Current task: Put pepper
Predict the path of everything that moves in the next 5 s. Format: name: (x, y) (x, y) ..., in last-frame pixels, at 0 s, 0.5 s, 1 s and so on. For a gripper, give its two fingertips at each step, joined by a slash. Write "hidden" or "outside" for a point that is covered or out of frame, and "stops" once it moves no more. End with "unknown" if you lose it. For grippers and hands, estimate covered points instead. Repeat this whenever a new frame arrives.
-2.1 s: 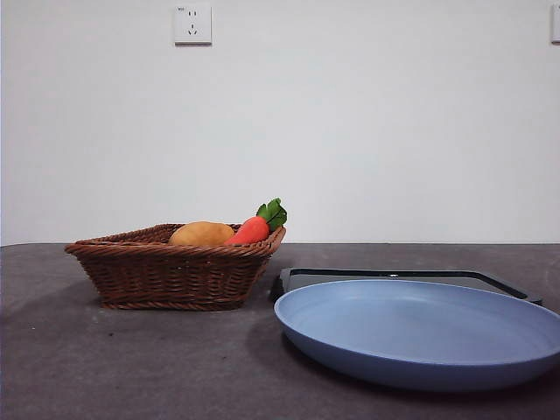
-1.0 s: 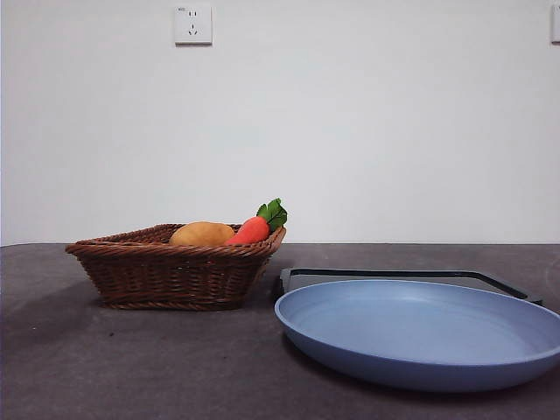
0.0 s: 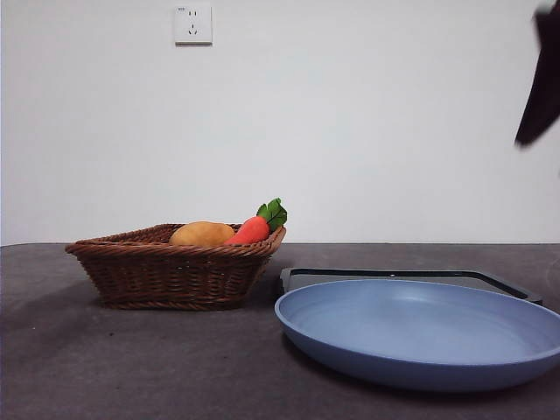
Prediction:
blue plate: (421, 334) (421, 334) (423, 327) (438, 267) (461, 172) (462, 158) (460, 156) (451, 158) (389, 216) (375, 227) (383, 221)
green pepper: hidden hidden hidden hidden hidden hidden hidden (208, 186) (323, 165) (329, 211) (348, 206)
left gripper: outside outside outside (25, 88)/(59, 53) (111, 186)/(165, 163) (142, 255)/(193, 245) (155, 246)/(195, 239) (184, 187)/(211, 182) (294, 167)/(328, 165) (297, 210)/(329, 208) (308, 192)/(349, 172)
right gripper: (519, 145)/(558, 175) (490, 281)/(531, 297) (508, 305)/(518, 308) (524, 229)/(533, 234) (553, 144)/(558, 149) (554, 130)/(558, 135) (551, 129)/(558, 134) (542, 133)/(552, 138) (483, 211)/(492, 216) (471, 215)/(480, 220) (479, 214)/(487, 217)

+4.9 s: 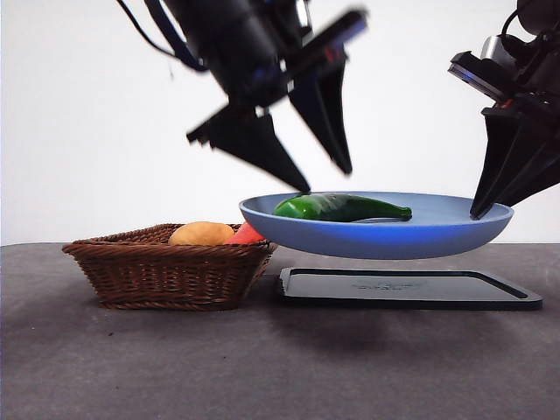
blue plate: (376, 225) (401, 211) (395, 261) (402, 274) stops
green pepper: (339, 209) (370, 198) (375, 252) (383, 264) stops
right gripper: (473, 217)/(482, 220) (492, 207)/(500, 210) (473, 254)/(480, 257) (475, 269)/(491, 271) (500, 133)/(526, 144) outside outside outside outside outside outside

